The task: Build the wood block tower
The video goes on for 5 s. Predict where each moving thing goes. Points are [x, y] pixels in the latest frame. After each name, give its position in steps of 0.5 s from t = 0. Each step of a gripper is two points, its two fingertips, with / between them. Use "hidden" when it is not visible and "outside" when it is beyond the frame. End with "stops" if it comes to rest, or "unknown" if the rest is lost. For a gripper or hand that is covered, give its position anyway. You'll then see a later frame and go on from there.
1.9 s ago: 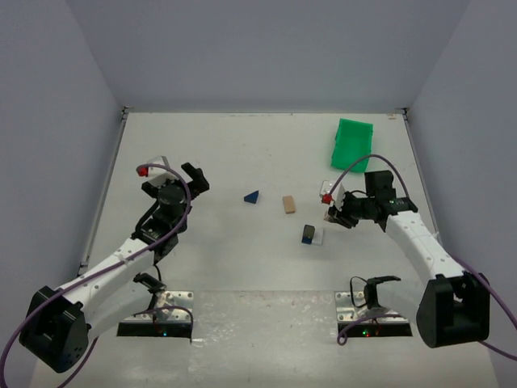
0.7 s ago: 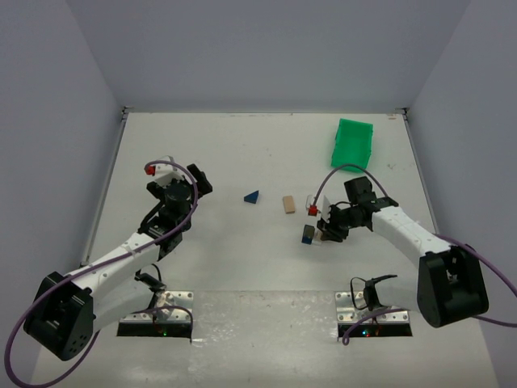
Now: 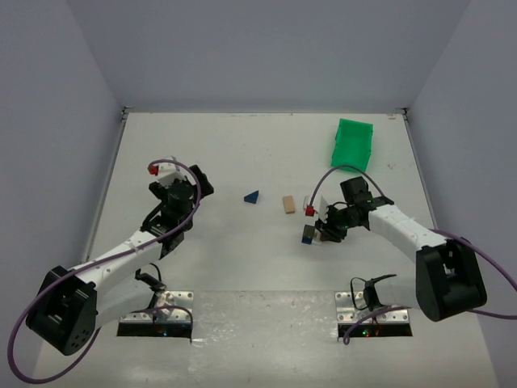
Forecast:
robot's left gripper: [176, 184]/[203, 175] [177, 184]/[204, 175] [178, 185]/[204, 176] [178, 185]/[205, 177] [178, 185]/[205, 177] [180, 185]/[207, 177] [191, 179]/[218, 173] [224, 184]/[251, 183] [247, 202]/[272, 208] [270, 211]/[294, 220] [276, 214]/[299, 224]
robot's right gripper: [320, 239]/[321, 233] [319, 239]/[320, 233] [318, 239]/[319, 233] [317, 237]/[319, 231] [317, 238]/[319, 231] [316, 246]/[321, 225] [313, 225]/[317, 196] [303, 141]/[329, 123] [333, 212]/[360, 218] [330, 230]/[357, 237] [328, 228]/[354, 234]

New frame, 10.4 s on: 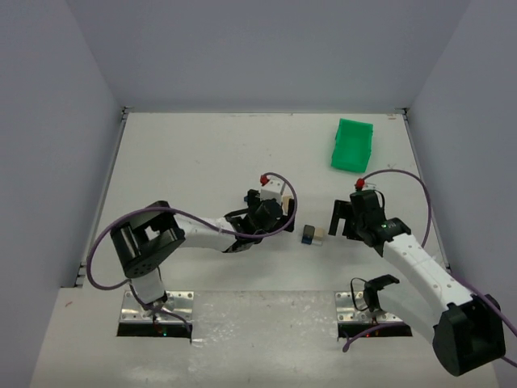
natural wood rectangular block: [289, 205] [289, 205] [289, 205] [291, 204] [289, 194] [297, 192] [309, 205] [314, 224] [314, 228] stops
robot's left gripper: [268, 205]/[294, 213] [218, 183]/[246, 181] [196, 189]/[224, 184] [196, 190]/[223, 185] [196, 190]/[224, 185] [192, 195]/[219, 189] [186, 199]/[214, 192] [187, 199]/[215, 193] [190, 200]/[218, 194] stops
robot's right gripper: [331, 226]/[358, 233] [300, 198]/[325, 200] [280, 204]/[304, 201] [287, 204]/[294, 203] [282, 190]/[287, 187] [281, 163]/[284, 156] [309, 211]/[310, 204] [312, 229]/[314, 223] [312, 232]/[313, 226] stops

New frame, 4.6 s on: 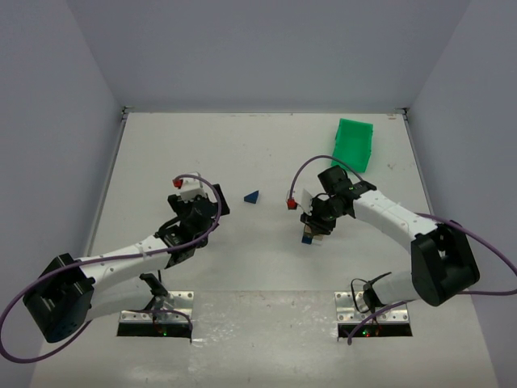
robot's left gripper: [192, 200]/[220, 194] [192, 201]/[220, 196] [192, 201]/[220, 197] [192, 201]/[220, 197] [192, 202]/[220, 197] [192, 202]/[220, 197] [192, 202]/[220, 198] [192, 202]/[221, 198] [201, 195]/[228, 190] [195, 185]/[220, 175] [198, 198]/[222, 192]
robot's right gripper: [312, 233]/[314, 227] [312, 233]/[314, 227] [312, 233]/[314, 227] [312, 233]/[314, 227] [312, 233]/[314, 227] [312, 234]/[314, 227] [312, 235]/[314, 226] [308, 240]/[315, 217] [282, 178]/[296, 154] [266, 160]/[290, 163] [246, 191]/[271, 196]

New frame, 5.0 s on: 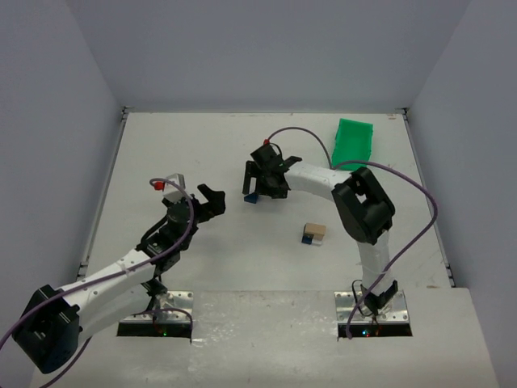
blue triangular block: [252, 197] [253, 198] [259, 204] [284, 202] [295, 201] [294, 205] [294, 205] [294, 205] [294, 205] [296, 205] [284, 169]
robot's right gripper: [246, 191]/[271, 196] [248, 189]/[263, 193] [259, 193]/[260, 193] [285, 190]/[285, 190] [299, 191]/[299, 191] [290, 190]/[298, 185] [270, 187]/[296, 183] [290, 200]/[313, 204] [288, 196]/[301, 200] [293, 200]/[300, 202] [285, 180]/[291, 180]

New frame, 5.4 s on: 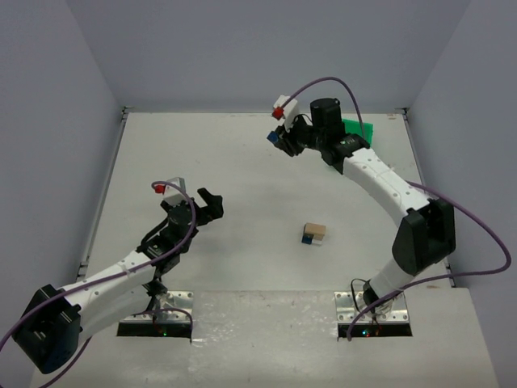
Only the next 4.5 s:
blue triangular block: [275, 138] [301, 191] [312, 215] [314, 225] stops
robot's left gripper: [195, 202]/[220, 197] [192, 194]/[218, 186] [195, 189]/[221, 181] [187, 185]/[214, 176] stops
robot's right gripper: [275, 143]/[280, 137] [307, 201]/[309, 193] [316, 223]/[318, 217] [316, 229]/[318, 223] [315, 228]/[317, 222] [315, 229]/[316, 223] [315, 229]/[316, 223] [315, 229]/[317, 223] [312, 238]/[319, 214] [300, 200]/[312, 174]

